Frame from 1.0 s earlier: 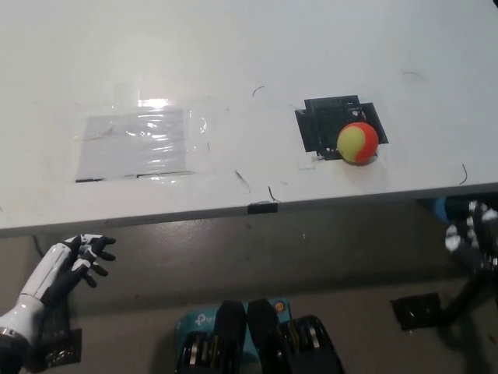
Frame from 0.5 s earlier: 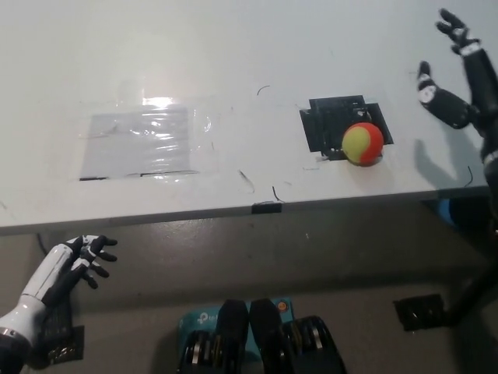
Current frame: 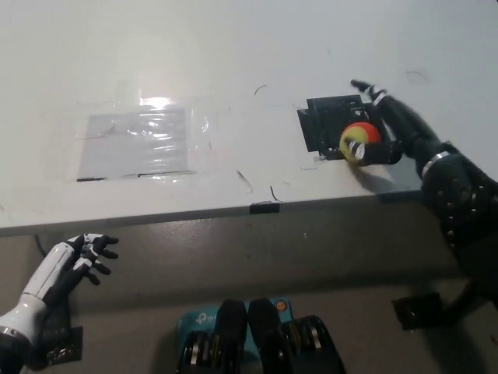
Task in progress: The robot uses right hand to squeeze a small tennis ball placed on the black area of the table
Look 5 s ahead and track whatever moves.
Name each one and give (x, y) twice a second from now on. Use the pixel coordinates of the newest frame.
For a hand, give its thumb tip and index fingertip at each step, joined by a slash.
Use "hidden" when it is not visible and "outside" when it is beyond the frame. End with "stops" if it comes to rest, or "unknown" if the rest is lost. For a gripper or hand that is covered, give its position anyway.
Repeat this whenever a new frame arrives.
yellow and orange tennis ball: (360, 143) (358, 142) (351, 132) (350, 141) (388, 98) (432, 67) (421, 90) (420, 100) (393, 83) (355, 129) (343, 149)
left robot hand: (106, 238)/(118, 240) (114, 237)/(121, 238) (116, 223)/(124, 227) (113, 231)/(122, 237) (109, 233)/(120, 241) (108, 232)/(120, 237) (110, 232)/(121, 235) (108, 232)/(121, 235) (108, 231)/(121, 237) (109, 230)/(121, 235) (109, 226)/(122, 232)
right robot hand: (346, 140)/(352, 82) (343, 163)/(354, 115) (325, 155)/(350, 107) (329, 156)/(353, 116) (367, 106)/(376, 71) (417, 52)/(427, 33) (408, 73)/(417, 56) (407, 84)/(416, 68) (371, 79)/(377, 57) (335, 138)/(347, 103) (323, 164)/(337, 119)

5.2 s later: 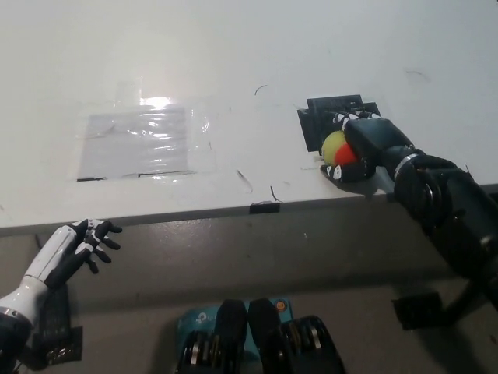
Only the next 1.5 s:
yellow and orange tennis ball: (342, 150) (341, 161) stops
right robot hand: (321, 168)/(335, 118) (318, 188)/(325, 129) (329, 174)/(342, 101) (406, 156)/(411, 121)

